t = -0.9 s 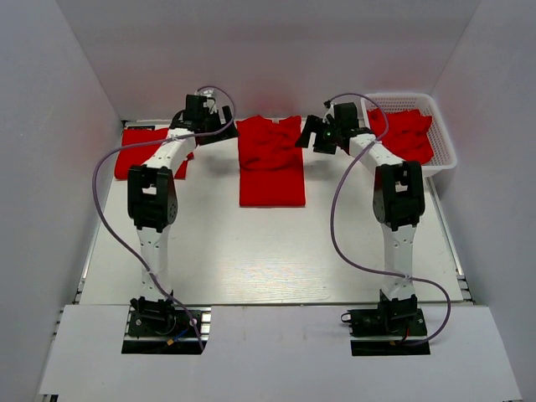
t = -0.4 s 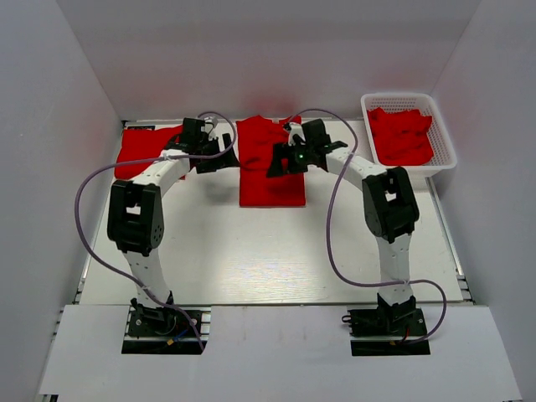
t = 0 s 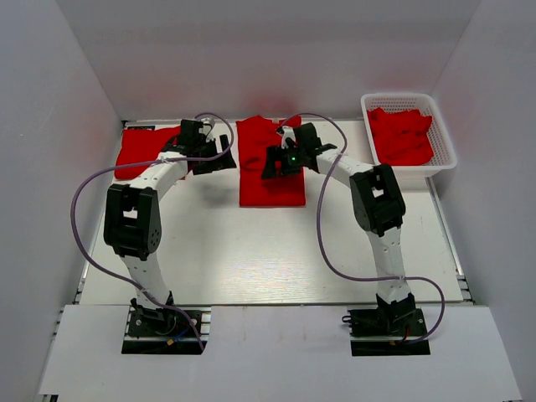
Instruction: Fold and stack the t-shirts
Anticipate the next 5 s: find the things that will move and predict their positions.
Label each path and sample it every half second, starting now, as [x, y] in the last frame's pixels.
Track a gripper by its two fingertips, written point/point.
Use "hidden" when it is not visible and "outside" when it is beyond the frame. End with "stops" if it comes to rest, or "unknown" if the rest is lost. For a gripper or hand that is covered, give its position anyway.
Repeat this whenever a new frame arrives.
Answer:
red t-shirt: [271, 162] [270, 158] [270, 158] [270, 158] [270, 160] [272, 165] [278, 184] [279, 190] [277, 190] [275, 187] [275, 183]
robot's left gripper: [213, 170]/[235, 166] [208, 171]/[230, 167] [216, 172]/[238, 169] [233, 197]/[253, 197] [236, 197]/[250, 197] [245, 205]/[245, 205] [246, 210]/[246, 210] [247, 184]/[247, 184] [245, 172]/[245, 172] [243, 168]/[243, 168] [231, 160]/[252, 154]
robot's right gripper: [261, 178]/[277, 175] [255, 159]/[271, 158] [272, 160]/[291, 161] [291, 193]/[311, 195] [285, 192]/[303, 195] [298, 204]/[298, 204] [316, 216]/[316, 216] [316, 191]/[316, 191] [310, 171]/[310, 171] [305, 165]/[305, 165] [295, 159]/[313, 163]

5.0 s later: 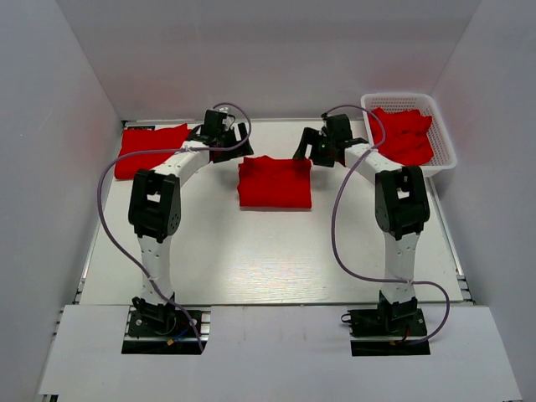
red t-shirt: [275, 183] [275, 183] [275, 183] [275, 183] [260, 169] [229, 151] [199, 140] [175, 138] [162, 140] [158, 148] [158, 148]
robot's left gripper: [230, 158]/[251, 152] [227, 168]/[249, 167] [236, 180]/[256, 182] [252, 181]/[252, 181] [244, 156]/[244, 157] [219, 130]/[220, 131] [188, 113]/[188, 114] [165, 112]/[166, 113] [146, 118]/[147, 118] [126, 135]/[142, 139] [117, 130]/[142, 130]
robot's right gripper: [294, 157]/[313, 162] [302, 157]/[322, 160] [310, 179]/[331, 181] [321, 181]/[345, 184] [332, 182]/[357, 186] [333, 181]/[357, 186] [329, 178]/[353, 183] [326, 175]/[349, 179] [321, 172]/[344, 176] stops

